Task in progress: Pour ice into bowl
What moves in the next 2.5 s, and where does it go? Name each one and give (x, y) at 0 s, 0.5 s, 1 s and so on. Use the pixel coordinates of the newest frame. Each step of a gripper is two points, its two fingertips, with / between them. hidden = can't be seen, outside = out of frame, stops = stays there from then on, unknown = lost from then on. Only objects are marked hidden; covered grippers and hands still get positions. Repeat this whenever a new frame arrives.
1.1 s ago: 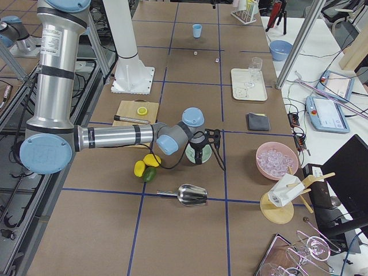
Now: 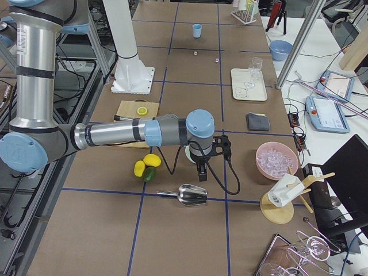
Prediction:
robot's right gripper: (199, 157)/(202, 177) (198, 165)/(199, 186) (197, 167)/(197, 188) (195, 169)/(195, 189) stops

